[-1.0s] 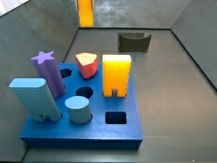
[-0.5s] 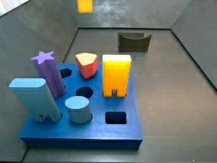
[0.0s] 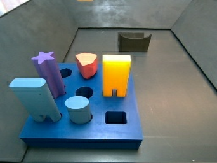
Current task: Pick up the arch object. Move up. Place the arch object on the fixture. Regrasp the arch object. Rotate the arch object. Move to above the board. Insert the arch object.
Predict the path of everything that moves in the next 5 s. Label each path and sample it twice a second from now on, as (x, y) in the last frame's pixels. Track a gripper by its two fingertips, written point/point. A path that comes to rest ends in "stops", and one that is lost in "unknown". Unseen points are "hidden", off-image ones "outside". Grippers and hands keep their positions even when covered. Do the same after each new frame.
yellow-orange arch block: (85, 0) hidden hidden (109, 1) (114, 12) (114, 33) (118, 43) (116, 49) (115, 51) (118, 55) (115, 57)
gripper: outside outside outside outside (128, 6)/(109, 4) (124, 35)/(107, 34) (128, 46)/(112, 45) (125, 51)/(110, 50) (123, 53)/(108, 52) (126, 56)/(111, 56) (123, 59)/(108, 58)

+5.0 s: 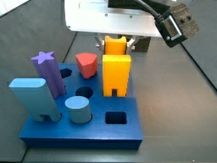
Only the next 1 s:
yellow-orange arch block: (115, 57) (115, 62) (115, 67)
gripper: (123, 59)/(108, 58) (124, 59)/(109, 59) (123, 69)/(109, 68)

